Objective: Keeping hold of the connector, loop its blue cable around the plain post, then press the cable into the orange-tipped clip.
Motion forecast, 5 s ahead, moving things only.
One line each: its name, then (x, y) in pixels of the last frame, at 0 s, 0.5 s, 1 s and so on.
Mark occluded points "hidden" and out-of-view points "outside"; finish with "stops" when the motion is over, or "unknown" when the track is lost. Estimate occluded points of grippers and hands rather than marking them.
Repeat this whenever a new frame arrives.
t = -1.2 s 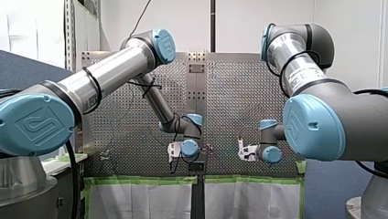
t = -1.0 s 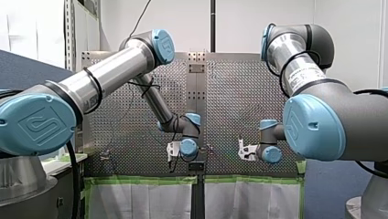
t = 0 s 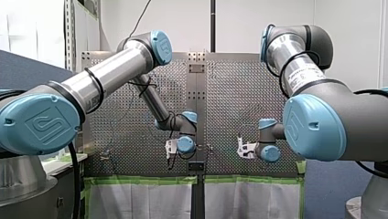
robot's left gripper: (192, 147) (190, 147) (194, 151) (203, 151) (206, 149) (208, 149) (209, 150) (208, 150) (205, 151) (204, 152) (203, 143)

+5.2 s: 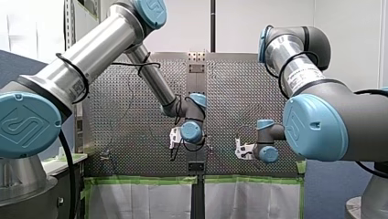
robot's left gripper: (201, 139) (198, 127) (192, 119) (184, 112) (179, 111) stops

